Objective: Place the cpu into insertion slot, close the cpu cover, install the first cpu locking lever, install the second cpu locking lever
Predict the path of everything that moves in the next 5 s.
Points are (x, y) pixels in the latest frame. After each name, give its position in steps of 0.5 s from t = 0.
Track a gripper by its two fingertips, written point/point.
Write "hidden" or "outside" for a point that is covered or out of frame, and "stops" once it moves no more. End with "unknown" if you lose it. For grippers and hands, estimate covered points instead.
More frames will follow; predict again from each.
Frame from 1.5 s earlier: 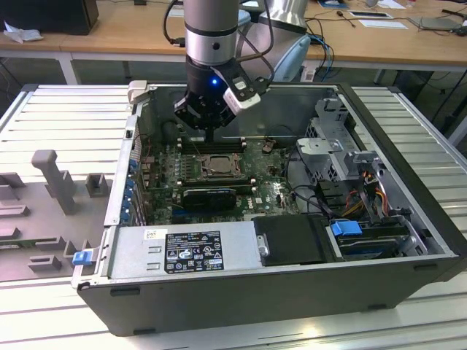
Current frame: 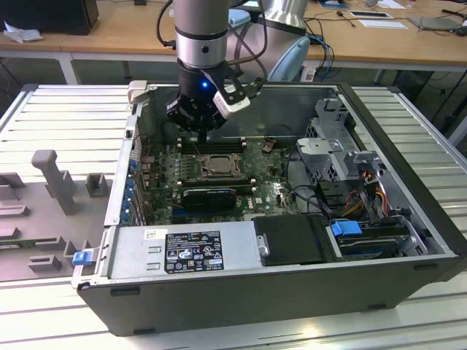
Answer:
gripper: (202, 145)/(202, 145) (198, 145)/(198, 145) (190, 145)/(190, 145) (184, 145)/(184, 145) (181, 143)/(181, 143) (181, 140)/(181, 140) (182, 140)/(181, 140) (186, 139)/(186, 139) (192, 139)/(192, 139) (197, 139)/(196, 139) (199, 139)/(199, 139)

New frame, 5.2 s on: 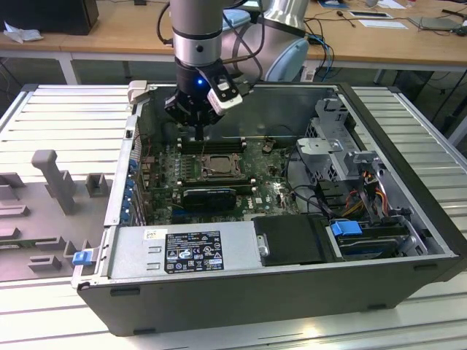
first metal CPU locking lever: (204, 147) (208, 148) (212, 148) stops
gripper: (200, 139)/(200, 139) (205, 139)/(204, 139) (210, 139)/(210, 139) (210, 139)/(210, 139) (211, 139)/(210, 139) (211, 140)/(211, 140) (211, 140)/(211, 140) (211, 141)/(211, 141) (213, 143)/(212, 143) stops

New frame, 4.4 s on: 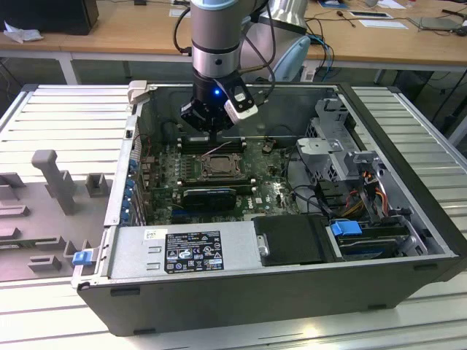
gripper: (213, 143)/(212, 143) (213, 144)/(213, 144) (214, 143)/(214, 144) (215, 143)/(215, 143) (217, 144)/(217, 144) (219, 145)/(219, 145) (221, 145)/(221, 145) (224, 147)/(224, 147) (225, 148)/(225, 148) stops

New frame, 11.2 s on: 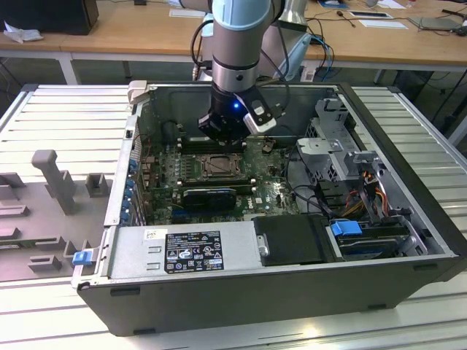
gripper: (227, 153)/(227, 153) (227, 151)/(227, 151) (228, 143)/(228, 143) (228, 146)/(228, 146) (229, 149)/(228, 149) (229, 151)/(229, 151) (230, 157)/(230, 157) (230, 163)/(230, 163) (229, 161)/(229, 161) (229, 165)/(228, 165) (227, 168)/(227, 168)

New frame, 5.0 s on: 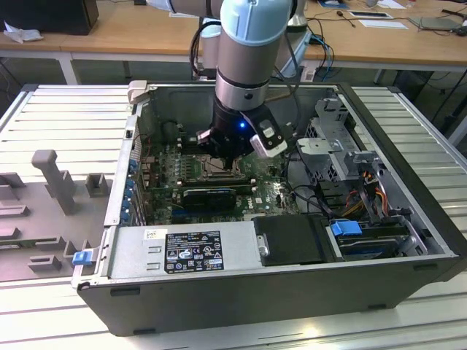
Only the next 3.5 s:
gripper: (227, 168)/(227, 168) (215, 170)/(215, 170) (211, 171)/(211, 172) (206, 176)/(205, 176) stops

